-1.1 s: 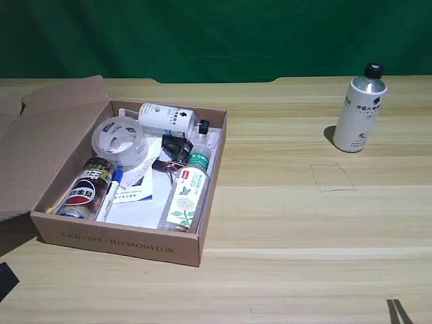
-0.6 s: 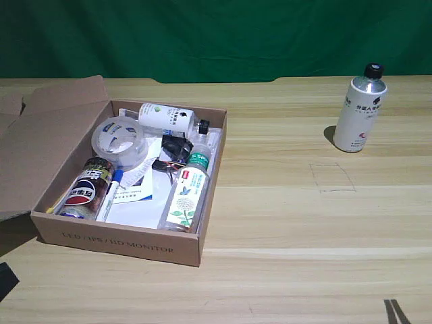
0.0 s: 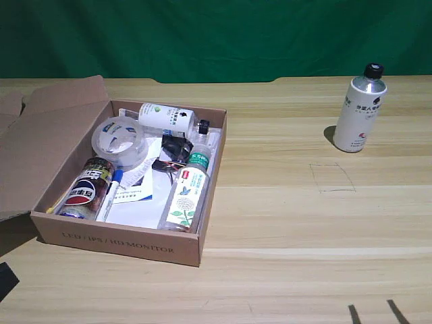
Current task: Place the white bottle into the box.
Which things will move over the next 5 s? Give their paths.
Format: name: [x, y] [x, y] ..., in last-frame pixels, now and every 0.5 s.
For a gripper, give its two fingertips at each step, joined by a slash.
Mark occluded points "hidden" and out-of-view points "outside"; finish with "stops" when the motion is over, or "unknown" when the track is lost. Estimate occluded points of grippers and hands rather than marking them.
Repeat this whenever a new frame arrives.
white bottle with black cap: [358, 110] [358, 110] [358, 110] [358, 110] [358, 110] [358, 110] [358, 110] [359, 110] [362, 108] [364, 101] [324, 56]
right gripper: outside outside outside [387, 86]/[431, 88] [357, 86]/[403, 88] [346, 92]/[391, 93] [344, 101]/[387, 102] [339, 112]/[382, 114] [341, 114]/[380, 116] [343, 110]/[378, 111] [301, 73]/[337, 74]

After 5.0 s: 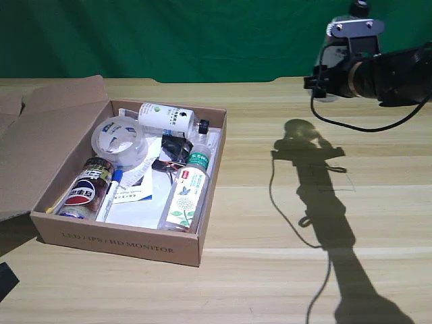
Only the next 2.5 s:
white bottle with black cap: [340, 53] [143, 96] [120, 146] [118, 153] [117, 167] [117, 181]
right gripper: [317, 70]/[354, 71] [119, 118]/[155, 110] [97, 169]/[142, 155] outside outside outside

